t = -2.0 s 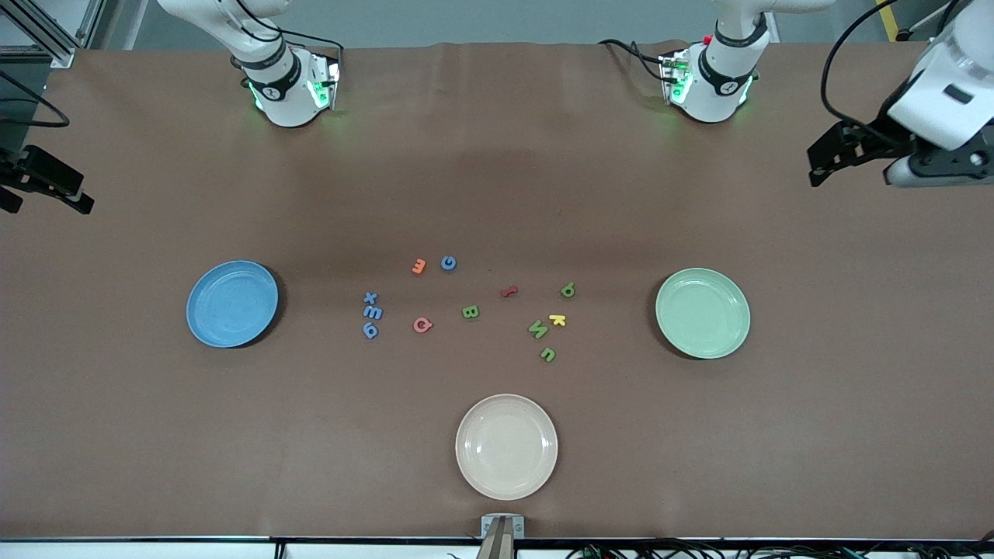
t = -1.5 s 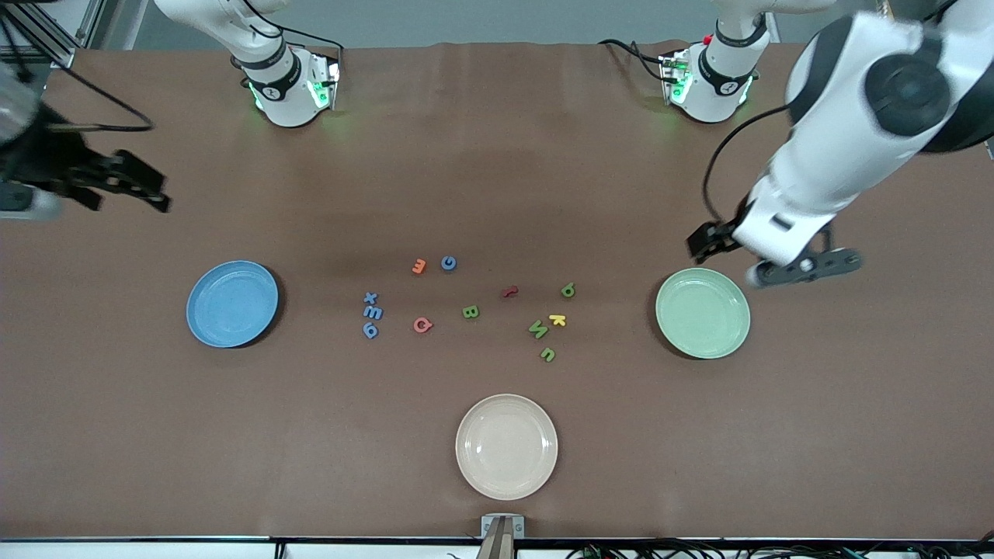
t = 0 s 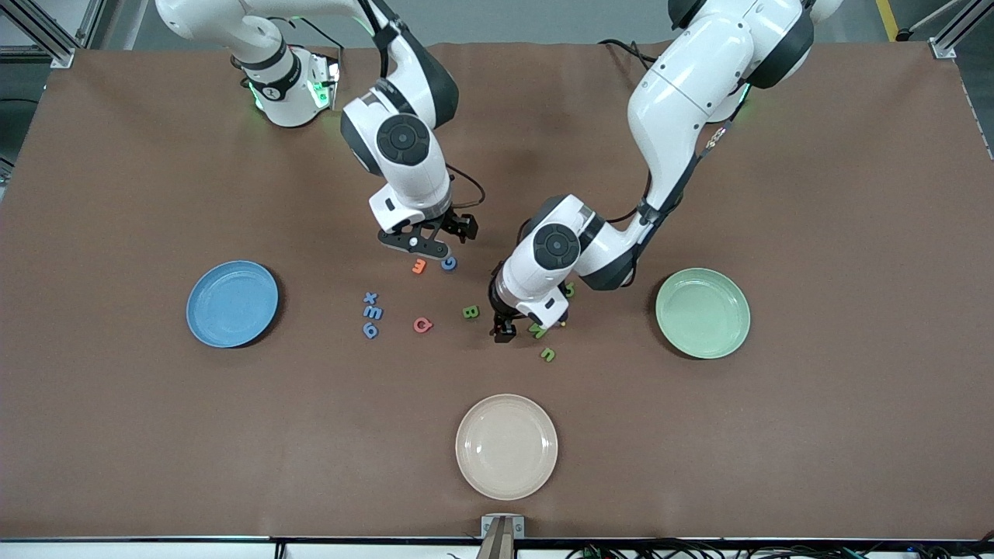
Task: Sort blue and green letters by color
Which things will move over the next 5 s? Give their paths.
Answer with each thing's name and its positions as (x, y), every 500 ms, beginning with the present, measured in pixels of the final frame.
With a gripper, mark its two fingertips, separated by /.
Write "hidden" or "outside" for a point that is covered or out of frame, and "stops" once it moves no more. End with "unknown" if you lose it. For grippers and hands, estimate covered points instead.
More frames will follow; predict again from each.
green letter B: (471, 312) (471, 312) (471, 312) (470, 312) (469, 318) hidden hidden (696, 317) stops
robot's left gripper: (494, 334)/(492, 297) (483, 332)/(476, 299) (474, 327)/(469, 300) (471, 324)/(467, 300) (471, 326)/(469, 315) (536, 342)/(538, 330) (647, 343)/(652, 331) (696, 324)/(702, 314) (668, 326)/(693, 294) (584, 297)/(616, 274) (556, 299)/(579, 276)
robot's right gripper: (422, 227)/(463, 237) (423, 244)/(460, 255) (424, 250)/(459, 260) (433, 255)/(462, 264) (437, 257)/(462, 265) (444, 261)/(460, 266) (444, 263)/(457, 268) (406, 246)/(421, 250) (279, 258)/(294, 257) (239, 267)/(254, 265) (225, 276)/(240, 274)

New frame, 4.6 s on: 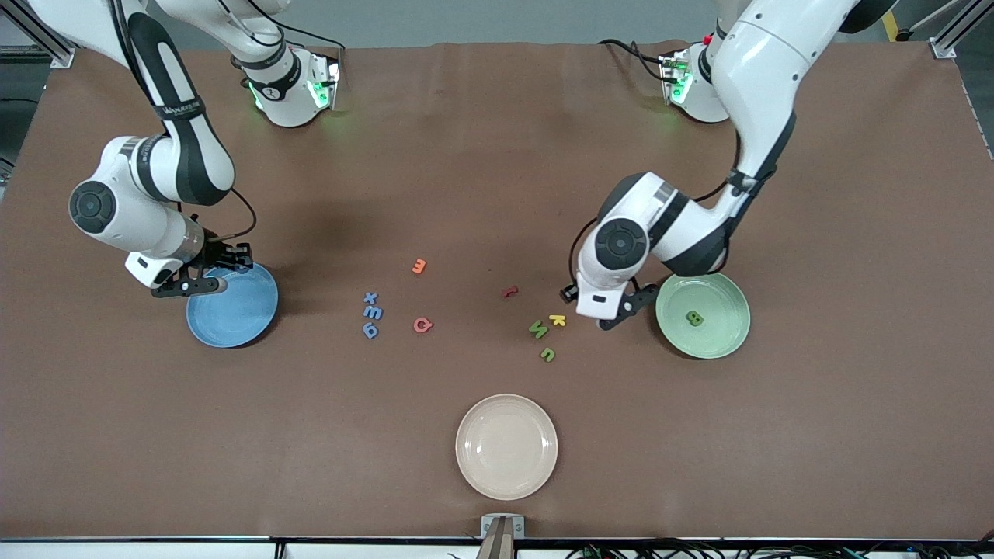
green letter p: (568, 290) hidden hidden hidden hidden hidden hidden hidden hidden (691, 334) (691, 334)
robot's left gripper: (575, 295)/(605, 273) (557, 299)/(579, 276) (561, 303)/(578, 280) (561, 303)/(575, 281) (560, 302)/(572, 283) (563, 300)/(572, 286) (611, 320)/(622, 305) (680, 333)/(692, 319) (680, 336)/(705, 309) (629, 330)/(661, 303) (551, 334)/(577, 307)
robot's right gripper: (236, 267)/(250, 265) (224, 279)/(239, 277) (225, 282)/(239, 280) (218, 284)/(252, 278) (255, 297)/(291, 292) (307, 312)/(343, 312) (334, 333)/(369, 337) (352, 327)/(386, 331) (360, 327)/(383, 330) (364, 329)/(378, 331) (337, 323)/(352, 324)

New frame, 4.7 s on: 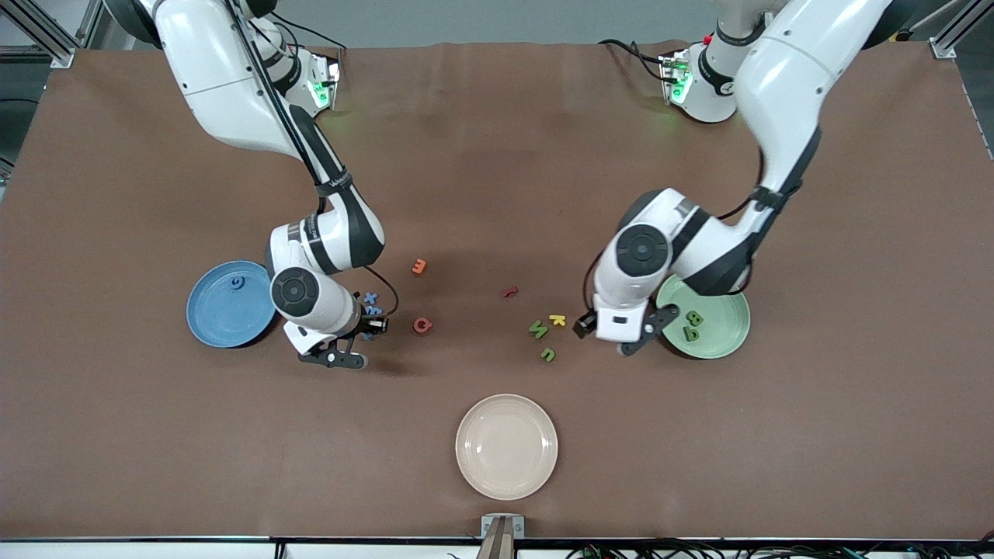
blue lowercase letter g: (367, 331) hidden hidden hidden (248, 292) (248, 292) (248, 292) hidden (248, 292) stops
robot's left gripper: (590, 330)/(620, 305) (531, 335)/(553, 308) (522, 340)/(541, 316) (528, 341)/(544, 321) (534, 342)/(543, 330) (583, 360)/(592, 346) (655, 350)/(664, 338) (683, 335)/(692, 323) (678, 329)/(688, 318) (690, 329)/(700, 318) (687, 322)/(697, 312)
robot's right gripper: (361, 329)/(375, 330) (299, 317)/(314, 317) (254, 299)/(268, 297) (251, 291)/(264, 288) (239, 294)/(254, 291) (230, 295)/(263, 288) (255, 301)/(292, 295) (312, 304)/(352, 304) (343, 308)/(381, 316) (352, 313)/(382, 319) (359, 314)/(380, 319)

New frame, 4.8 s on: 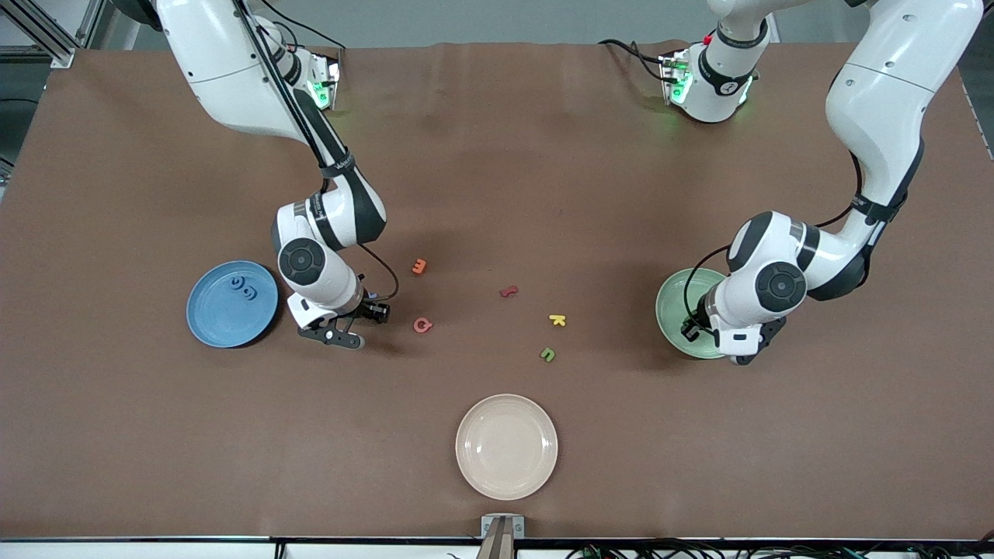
robot's left gripper: (688, 325)/(698, 314) (687, 323)/(699, 311) (683, 335)/(709, 307) (617, 345)/(641, 316) (566, 352)/(583, 326) (542, 361)/(558, 334) (550, 366)/(564, 341) (545, 364)/(559, 340) (544, 358)/(553, 345) (557, 363)/(563, 352) (621, 359)/(628, 348)
robot's right gripper: (356, 314)/(381, 319) (361, 315)/(381, 319) (365, 316)/(381, 319) (339, 322)/(355, 324) (250, 326)/(268, 325) (192, 321)/(209, 318) (197, 315)/(214, 312) (206, 312)/(222, 309) (201, 313)/(231, 307) (222, 307)/(260, 302) (281, 296)/(320, 297)

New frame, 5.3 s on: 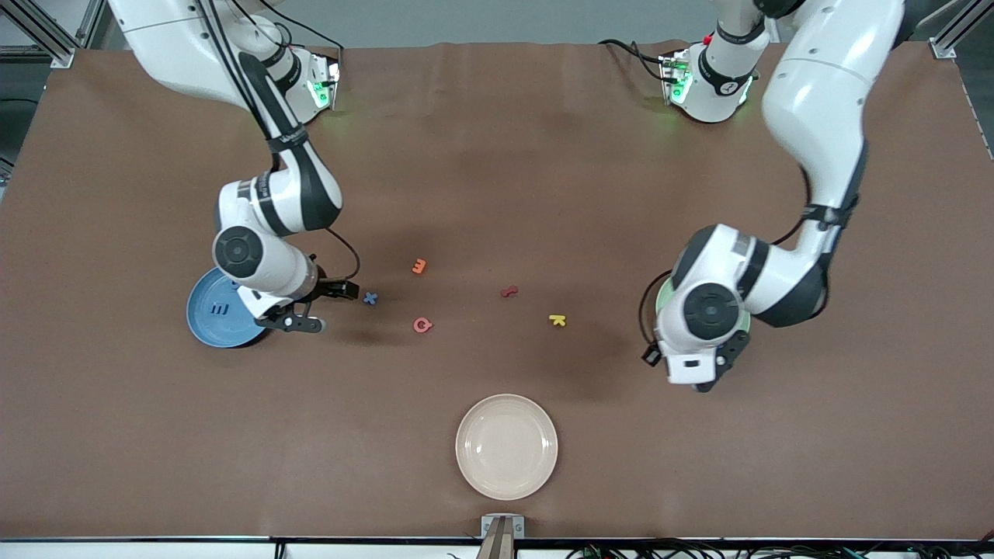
blue letter x: (370, 298) (370, 298) (370, 298) (370, 298) (370, 298) (370, 298) hidden hidden hidden (233, 326) (235, 327)
robot's left gripper: (660, 343)/(668, 333) (690, 324)/(699, 315) (692, 322)/(700, 313) (691, 320)/(699, 312) (686, 327)/(709, 304) (703, 337)/(738, 309) (742, 345)/(788, 319) (787, 335)/(842, 315) (822, 329)/(883, 316) (824, 289)/(889, 279) (837, 227)/(903, 221)
robot's right gripper: (312, 291)/(352, 295) (337, 295)/(375, 300) (350, 297)/(383, 301) (358, 297)/(382, 300) (363, 298)/(379, 300) (366, 299)/(377, 300) (322, 293)/(333, 294) (244, 301)/(255, 300) (214, 314)/(225, 312) (221, 323)/(233, 321) (222, 326)/(236, 324)

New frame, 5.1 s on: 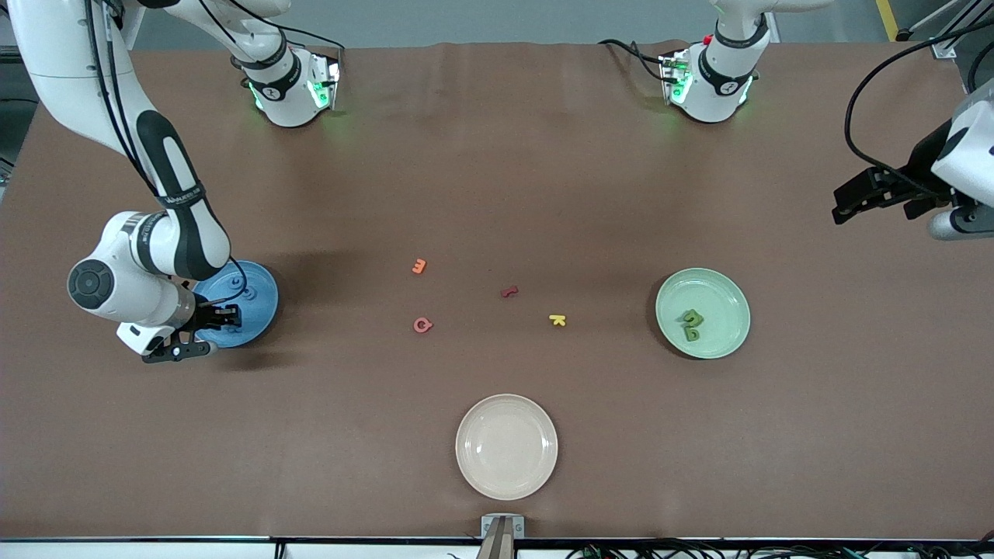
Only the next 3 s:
robot's left gripper: (837, 220)/(903, 215) (831, 205)/(896, 203) (822, 201)/(887, 200) (811, 199)/(876, 199) (806, 198)/(872, 197) (808, 194)/(875, 192) (819, 188)/(887, 185)
robot's right gripper: (220, 327)/(239, 324) (194, 319)/(234, 312) (139, 267)/(186, 263) (69, 193)/(127, 191) (34, 176)/(99, 176) (21, 175)/(88, 176) (23, 179)/(90, 179)

